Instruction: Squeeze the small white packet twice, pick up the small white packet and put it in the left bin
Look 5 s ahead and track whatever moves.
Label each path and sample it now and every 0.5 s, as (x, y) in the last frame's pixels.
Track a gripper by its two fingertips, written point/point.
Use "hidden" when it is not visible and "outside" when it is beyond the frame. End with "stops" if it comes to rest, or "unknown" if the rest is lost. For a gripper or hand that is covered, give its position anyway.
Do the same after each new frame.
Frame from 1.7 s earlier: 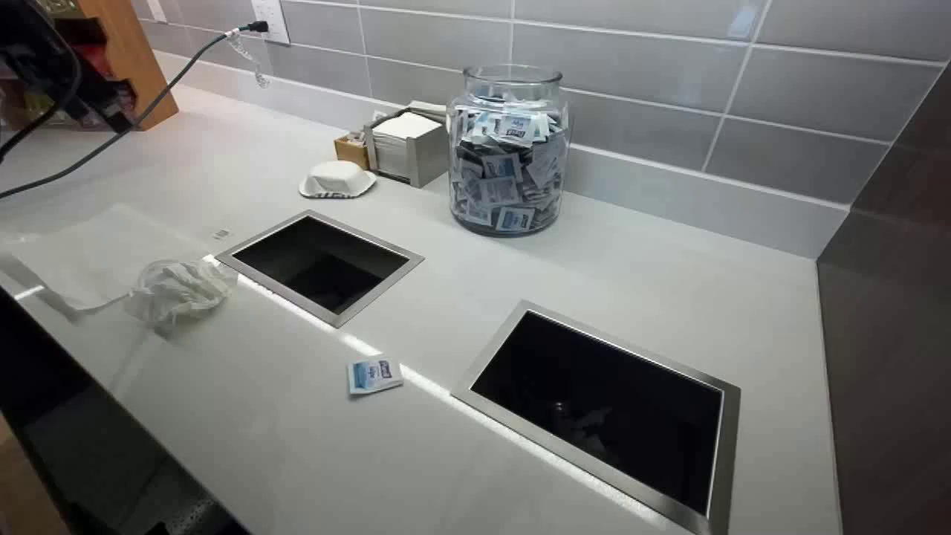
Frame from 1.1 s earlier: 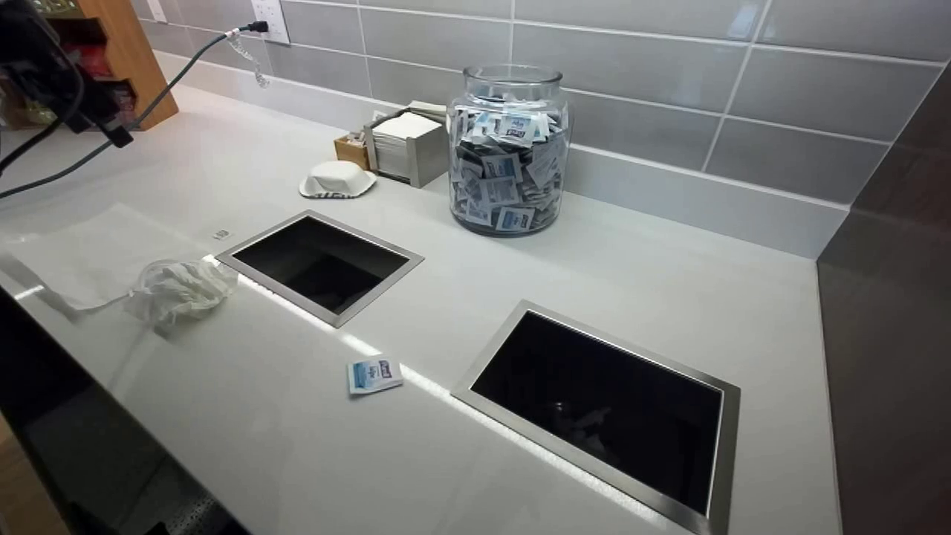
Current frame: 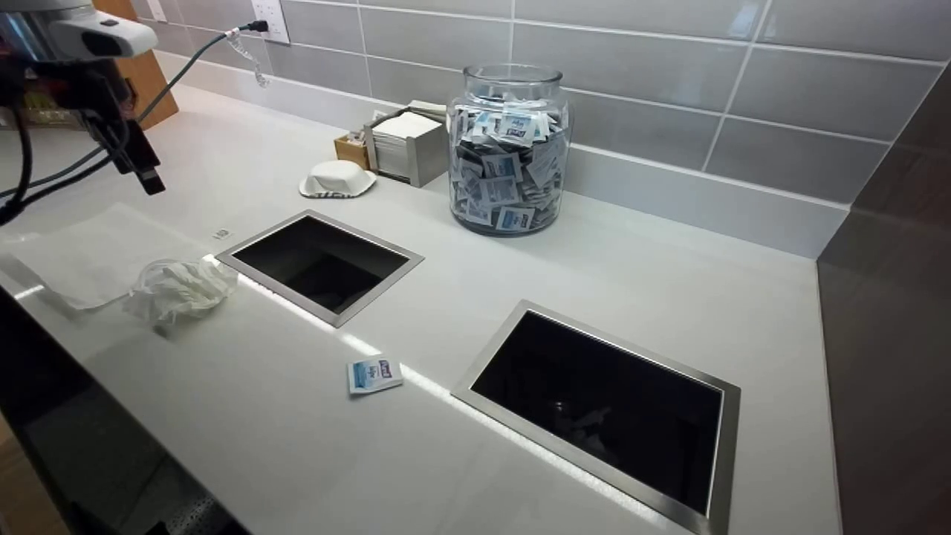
gripper: (158, 191)/(131, 173) (183, 211)/(157, 194) (202, 218)/(174, 202) (207, 215)/(179, 199) (221, 220)/(193, 204) (222, 234)/(194, 217) (228, 235)/(200, 219) (225, 235)/(211, 228) (227, 233)/(206, 222) stops

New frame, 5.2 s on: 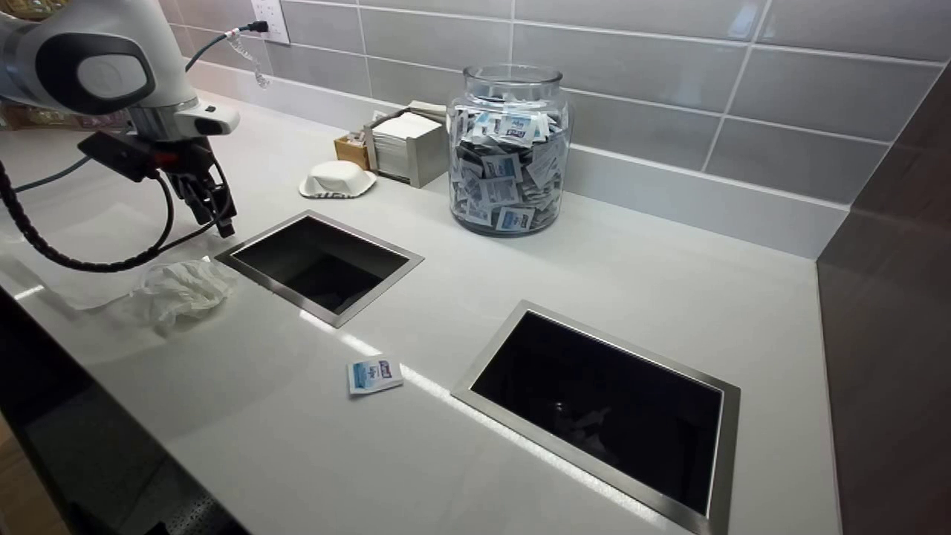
gripper: (229, 234)/(207, 223) (230, 235)/(207, 223) (231, 236)/(210, 224) (230, 236)/(213, 227) (229, 236)/(219, 230) (229, 235)/(221, 231) (229, 235)/(223, 231) (226, 233)/(224, 232) (228, 233)/(223, 230) (236, 228)/(214, 218) (236, 230)/(211, 218)

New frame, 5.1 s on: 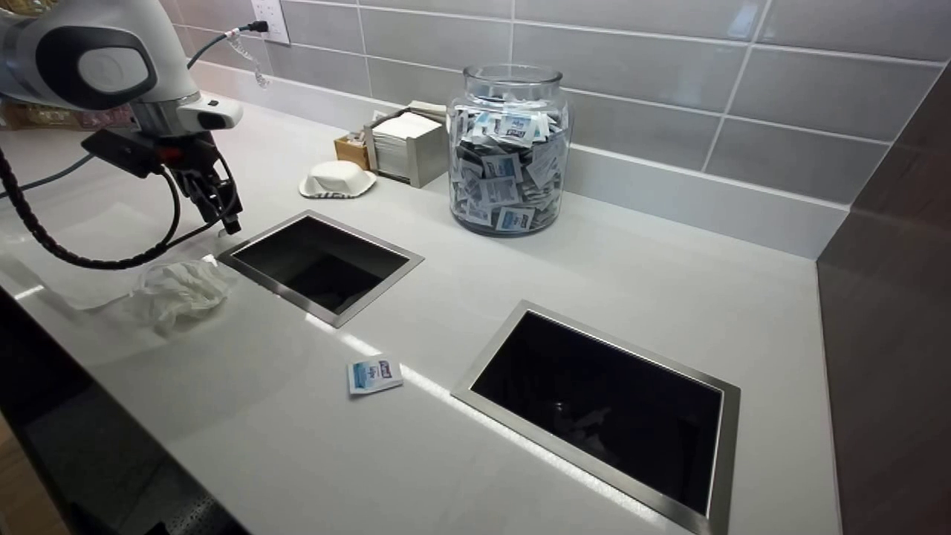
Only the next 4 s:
small white packet: (223, 233) (223, 233) (223, 233) (223, 233) (223, 233) (223, 232) (231, 220) (250, 206) (255, 209)
gripper: (236, 231)/(213, 220) (228, 232)/(223, 229) (226, 231)/(225, 230) (233, 234)/(216, 225) (233, 235)/(217, 227) (226, 232)/(225, 232) (232, 223)/(232, 222) (256, 203)/(255, 202) (261, 211)/(256, 201)

